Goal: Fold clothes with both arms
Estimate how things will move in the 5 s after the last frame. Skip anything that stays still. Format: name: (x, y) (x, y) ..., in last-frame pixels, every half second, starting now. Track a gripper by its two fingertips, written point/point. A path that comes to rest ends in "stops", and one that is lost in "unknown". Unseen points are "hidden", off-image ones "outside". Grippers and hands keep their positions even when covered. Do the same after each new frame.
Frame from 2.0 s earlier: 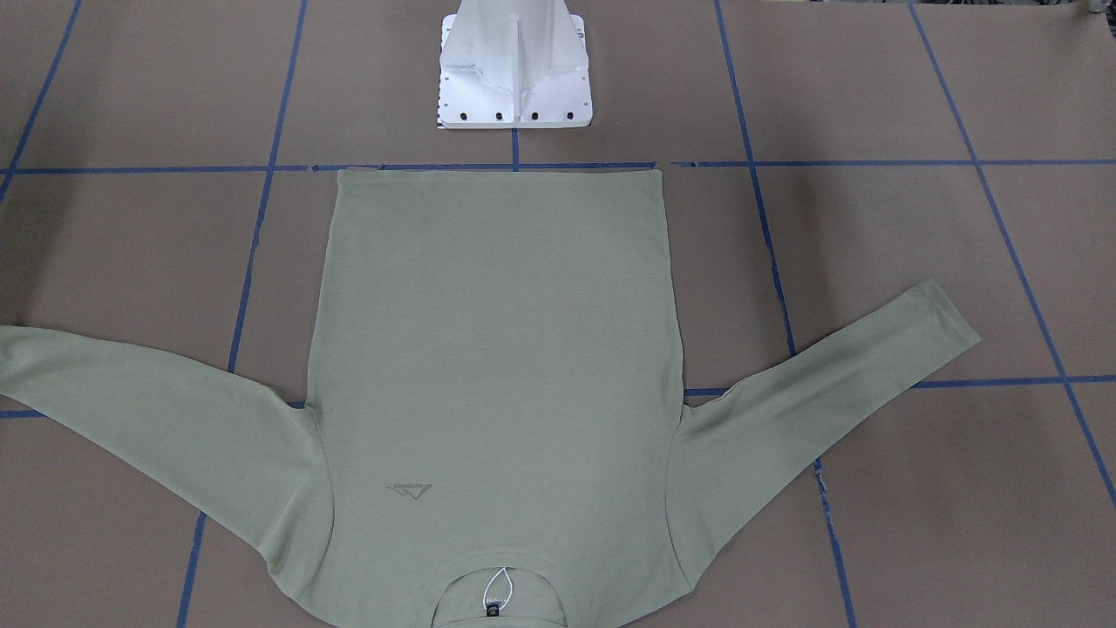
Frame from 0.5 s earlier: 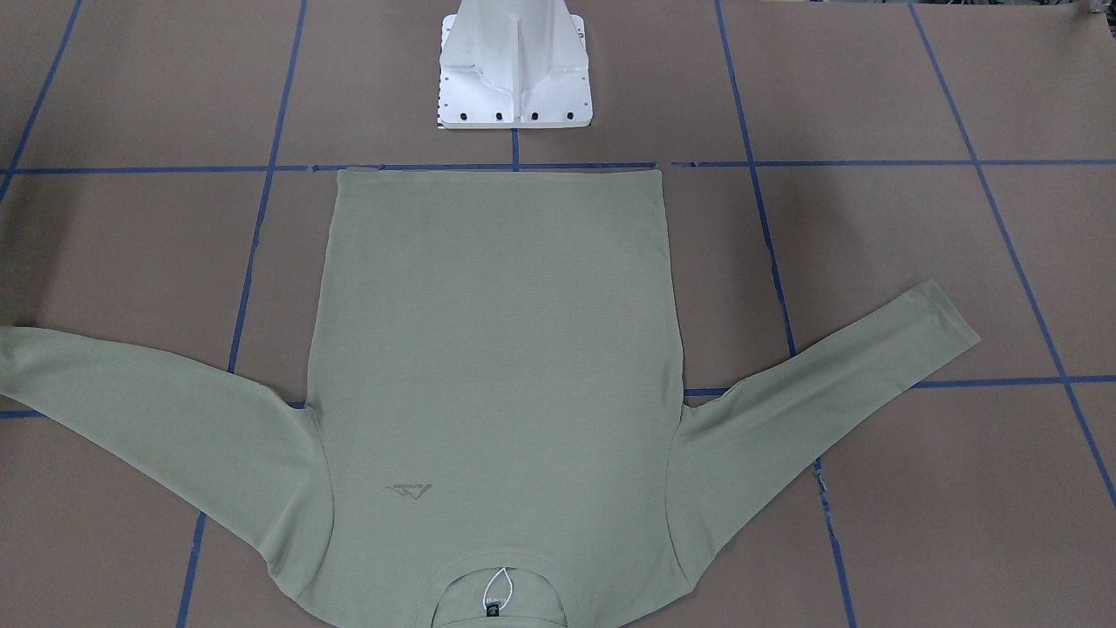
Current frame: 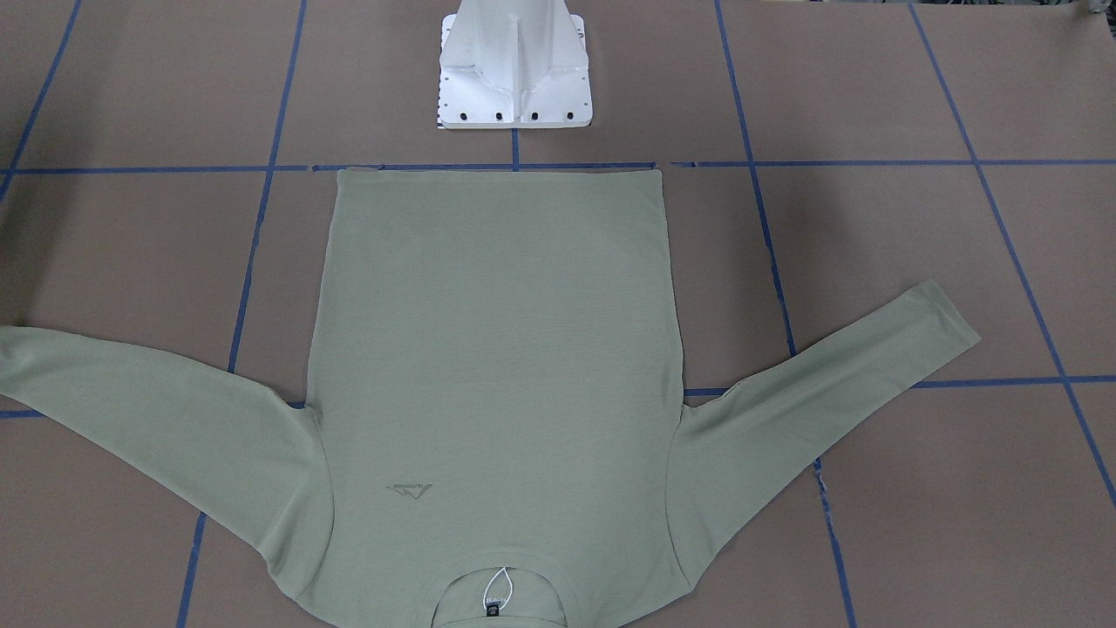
robot's right gripper: outside outside outside outside (11, 342)/outside (21, 342)/outside (27, 342)/outside (22, 346)/outside (10, 346)/(5, 347) (23, 340)/(21, 340) (77, 359)/(75, 359)

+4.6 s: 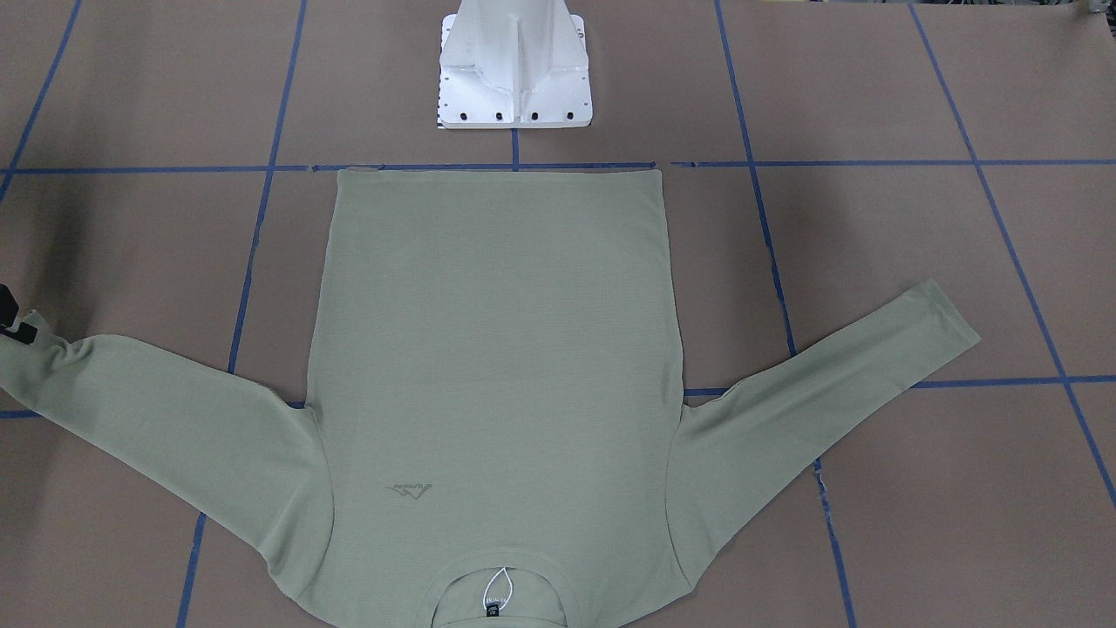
green long-sleeved shirt: (492, 412) (505, 413) (519, 413) (530, 412) stops
robot's right gripper: (32, 339)/(30, 339) (114, 369)/(112, 370) (292, 384)/(289, 384) (514, 360)/(511, 361) (584, 349)/(581, 350) (618, 384)/(616, 385) (654, 392)/(652, 393) (659, 385)/(655, 386) (702, 358)/(660, 378) (704, 358)/(641, 385) (634, 398)/(561, 415)

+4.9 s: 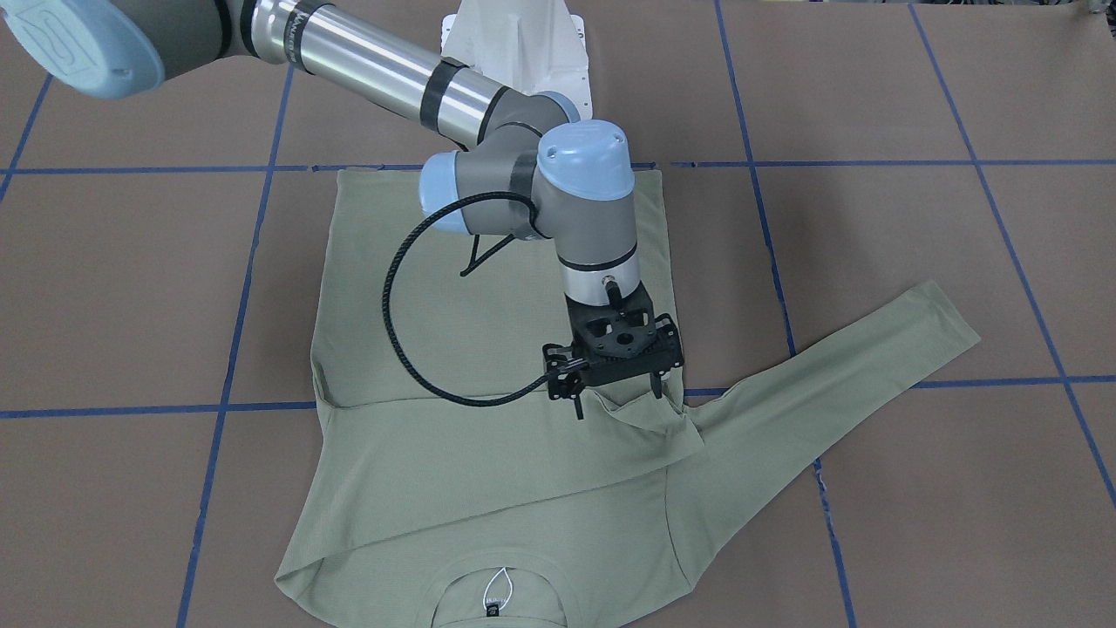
robot's left gripper: outside (1100, 309)/(1036, 309) (1021, 298)/(971, 310) (999, 297)/(953, 316) (996, 301)/(949, 321) (976, 298)/(931, 318) (971, 299)/(930, 318) (967, 302)/(930, 319) stops
robot's right gripper: (652, 396)/(581, 415) (513, 387)/(434, 398) (339, 349)/(253, 358) (243, 321)/(154, 328) (230, 306)/(142, 314) stops

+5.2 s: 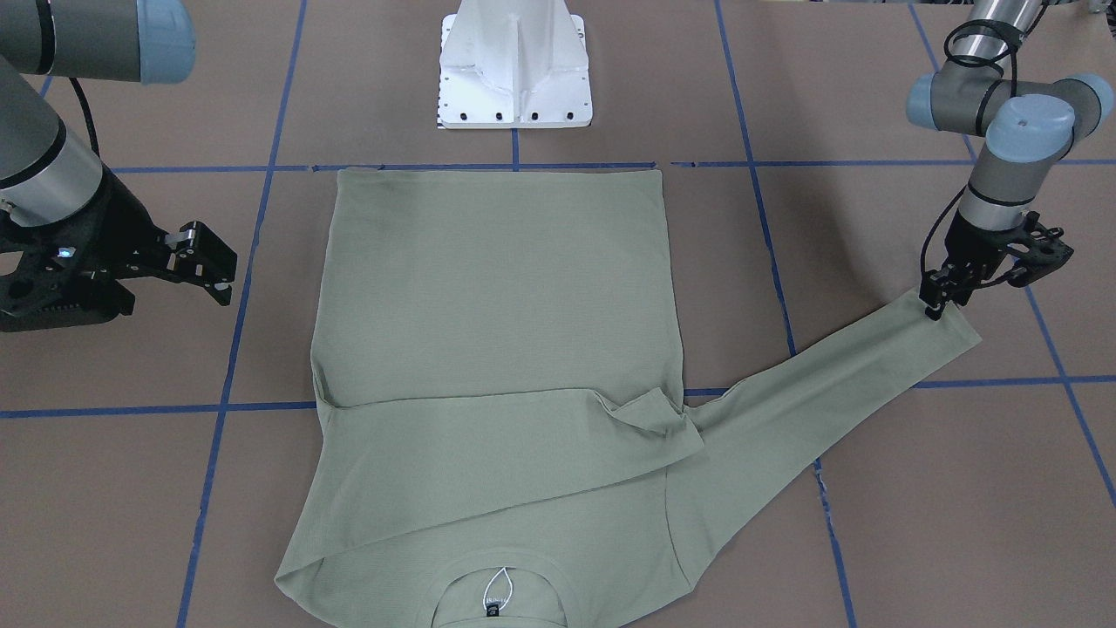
green long-sleeved shirt: (534, 412) (534, 412) (534, 412) (531, 413) (523, 413) (512, 413) (502, 413) stops
robot's left gripper: (958, 303)/(930, 317) (945, 310)/(937, 314) (935, 306)/(935, 306) (897, 295)/(896, 296) (799, 312)/(798, 313) (646, 340)/(645, 340) (445, 340)/(444, 341) (395, 347)/(394, 347) (356, 325)/(355, 325) (337, 309)/(293, 315) (391, 302)/(320, 304)
robot's right gripper: (226, 298)/(136, 307) (224, 299)/(134, 308) (218, 299)/(129, 308) (198, 290)/(110, 298) (122, 275)/(34, 285) (27, 260)/outside (3, 255)/outside (1, 255)/outside (3, 256)/outside (9, 261)/outside (18, 261)/outside

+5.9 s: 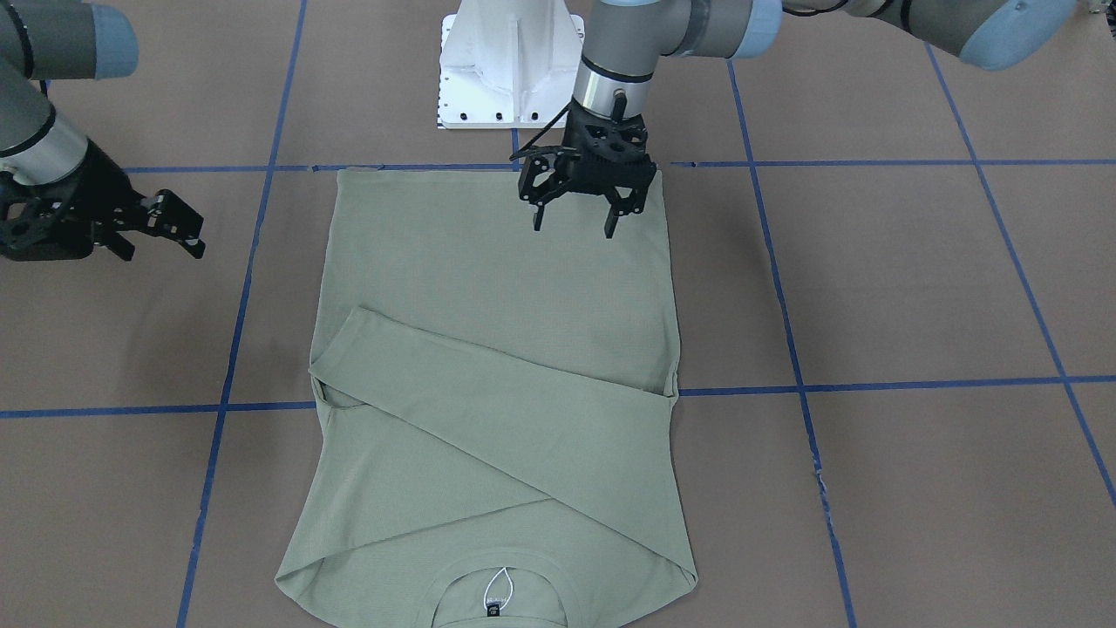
robot's left gripper: (606, 235)/(541, 227) (694, 212)/(632, 204) (714, 198)/(652, 188) (715, 193)/(653, 183) (715, 191)/(653, 180) (716, 187)/(653, 176) (716, 186)/(653, 175) (716, 185)/(653, 174) (716, 184)/(653, 172) (716, 184)/(654, 172) (720, 199)/(660, 195)
robot's right gripper: (200, 254)/(135, 256) (311, 210)/(253, 208) (360, 173)/(306, 173) (366, 176)/(313, 176) (373, 184)/(321, 184) (371, 185)/(327, 185) (370, 184)/(328, 183) (368, 184)/(327, 183) (365, 185)/(329, 184) (351, 184)/(349, 184) (359, 174)/(356, 174)

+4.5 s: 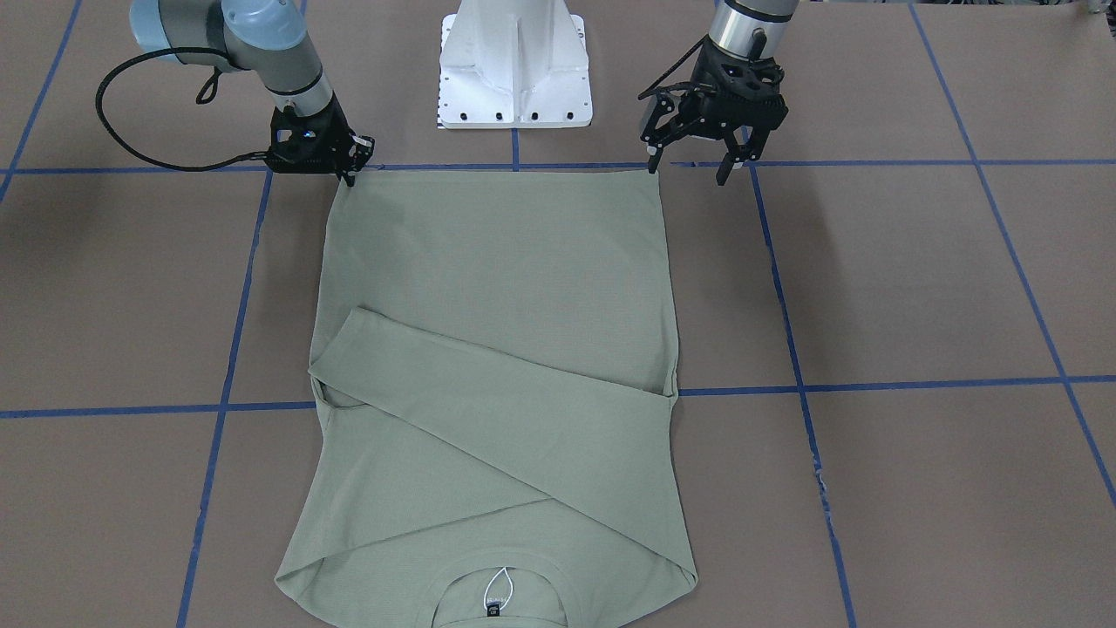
robot's left gripper: (716, 184)/(654, 172) (721, 199)/(660, 195) (704, 188)/(651, 192) (663, 164)/(615, 168) (667, 171)/(619, 177) (671, 174)/(626, 181) (665, 177)/(633, 182) (662, 177)/(635, 181) (658, 177)/(636, 181) (651, 178)/(641, 179) (646, 171)/(644, 171)

